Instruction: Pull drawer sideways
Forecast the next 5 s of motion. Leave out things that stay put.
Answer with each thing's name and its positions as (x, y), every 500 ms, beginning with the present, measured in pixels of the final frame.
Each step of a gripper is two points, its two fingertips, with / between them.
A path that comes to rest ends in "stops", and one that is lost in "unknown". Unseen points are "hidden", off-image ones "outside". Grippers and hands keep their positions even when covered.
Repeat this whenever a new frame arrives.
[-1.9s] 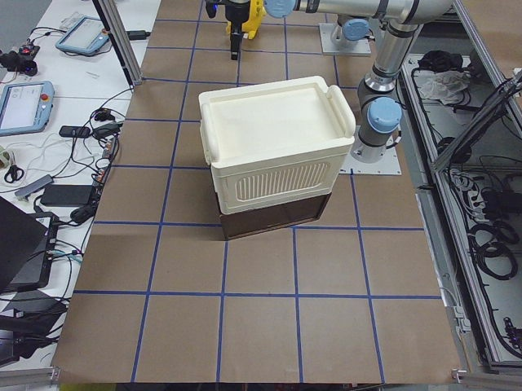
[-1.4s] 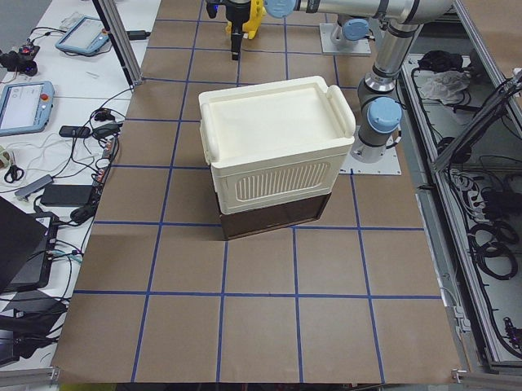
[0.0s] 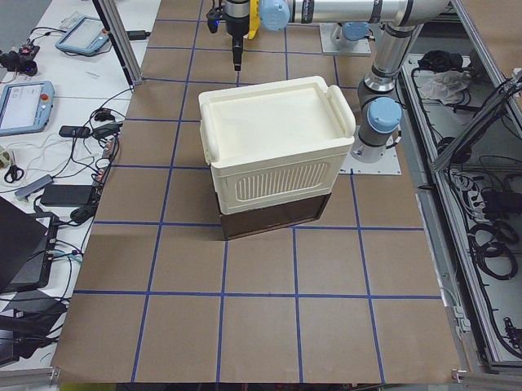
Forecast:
black robot gripper: (237, 71)/(238, 64) (241, 78)/(241, 72) (245, 85)/(243, 79) (248, 95)/(246, 91) (250, 107)/(249, 108) (252, 119)/(251, 125) (253, 122)/(252, 129) (254, 126)/(253, 132) stops

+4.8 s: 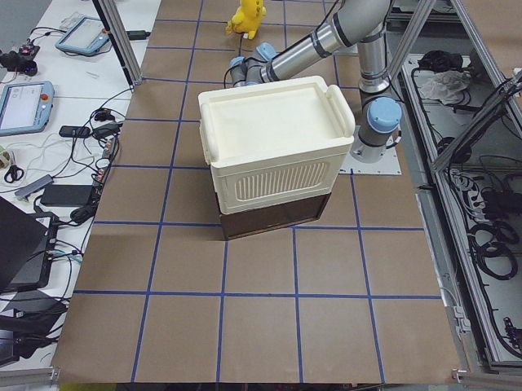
black robot gripper: (254, 129)/(254, 132) (253, 126)/(253, 129) (252, 123)/(252, 127) (251, 121)/(251, 124) (250, 118)/(250, 121) (249, 115)/(249, 118) (248, 112)/(248, 115) (247, 109)/(247, 112) (247, 106)/(247, 110) (246, 102)/(246, 108) (245, 100)/(245, 105)

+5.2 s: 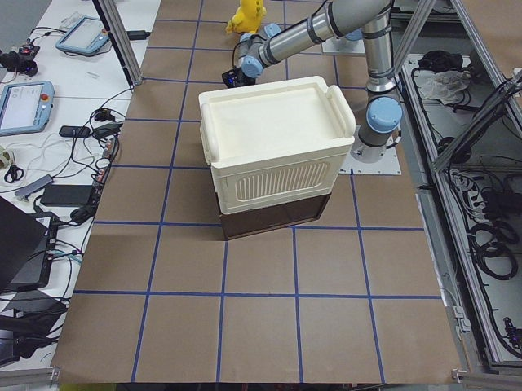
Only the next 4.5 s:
black robot gripper: (245, 99)/(245, 103) (244, 95)/(243, 95) (243, 91)/(241, 86) (247, 77)/(246, 71) (252, 61)/(252, 54) (254, 54)/(254, 48) (254, 50)/(254, 44) (250, 51)/(250, 46) (245, 53)/(245, 47) (242, 54)/(242, 48)

